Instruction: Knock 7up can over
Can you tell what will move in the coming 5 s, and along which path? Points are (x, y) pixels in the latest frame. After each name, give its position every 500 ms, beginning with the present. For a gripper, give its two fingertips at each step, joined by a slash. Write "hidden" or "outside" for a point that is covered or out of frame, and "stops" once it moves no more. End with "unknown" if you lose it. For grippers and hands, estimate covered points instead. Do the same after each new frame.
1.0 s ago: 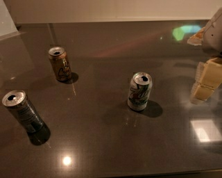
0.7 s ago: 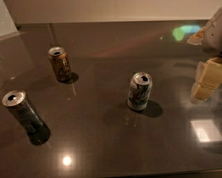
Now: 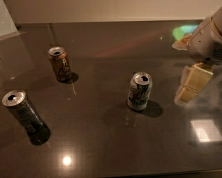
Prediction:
white 7up can: (140, 91) (140, 91) (140, 91) (140, 91) (140, 91) (140, 91) (143, 89) (150, 82) (157, 80) (160, 83) (161, 85)
robot gripper: (173, 46)/(178, 103) (160, 52)/(166, 108) (150, 58)/(157, 113) (142, 63)/(149, 115) (137, 66)/(143, 112) (134, 75)/(136, 100) (137, 73)/(138, 94) (144, 66)/(143, 88) (148, 65)/(151, 89) (150, 66)/(155, 91) (149, 68)/(156, 93)

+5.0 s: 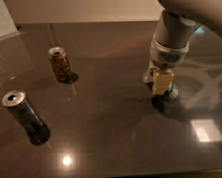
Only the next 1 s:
white 7up can: (161, 85) (156, 86) (147, 89)
robot gripper: (149, 68)/(156, 93) (147, 68)/(155, 96) (144, 68)/(155, 103)

